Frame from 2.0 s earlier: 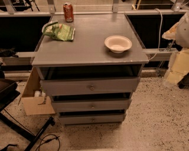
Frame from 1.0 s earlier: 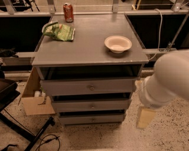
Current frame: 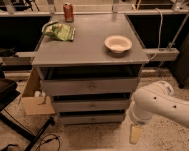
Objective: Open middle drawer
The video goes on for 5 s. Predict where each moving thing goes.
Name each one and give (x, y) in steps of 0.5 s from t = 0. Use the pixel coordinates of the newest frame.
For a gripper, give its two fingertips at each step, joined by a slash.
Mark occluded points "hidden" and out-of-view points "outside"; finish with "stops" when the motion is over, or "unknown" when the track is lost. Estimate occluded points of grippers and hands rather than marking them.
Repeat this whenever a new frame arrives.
grey wooden drawer with knob: (92, 101) (92, 101) (92, 101) (92, 101) (92, 101) (92, 101) (92, 101) (92, 102) (92, 103) (92, 105) (92, 106)
robot gripper: (133, 143)/(131, 103) (125, 140)/(122, 105) (113, 133)/(111, 102) (109, 123)/(107, 96) (106, 119)/(105, 94) (106, 118)/(105, 94) (107, 115)/(106, 103) (108, 112)/(107, 105) (109, 111)/(108, 106) (109, 112)/(109, 107) (110, 113)/(110, 108)

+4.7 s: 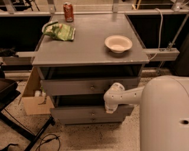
grey wooden drawer with knob: (92, 105) (92, 106) (92, 107) (92, 108) (92, 110) (92, 111) (92, 112) (92, 115) stops
robot gripper: (110, 113)/(109, 108) (110, 114)/(110, 109) (111, 115)/(111, 111) (112, 117)/(112, 113) (112, 119)/(112, 114) (114, 121)/(113, 116) (115, 123)/(114, 118) (116, 127)/(116, 121) (116, 127)/(116, 121) (116, 128)/(116, 120) (116, 132)/(115, 116)

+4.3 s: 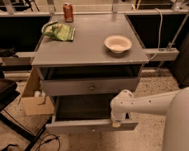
grey wooden drawer with knob: (92, 115) (92, 115) (92, 115) (92, 116) (92, 116) (92, 120) stops
robot gripper: (116, 127)/(116, 121) (116, 131)/(115, 118) (116, 134)/(115, 114) (117, 138)/(115, 112) (120, 142)/(118, 114) (121, 138)/(120, 127) (121, 136)/(120, 130) (121, 135)/(120, 129) (121, 138)/(120, 126) (122, 142)/(121, 122) (123, 146)/(121, 117)

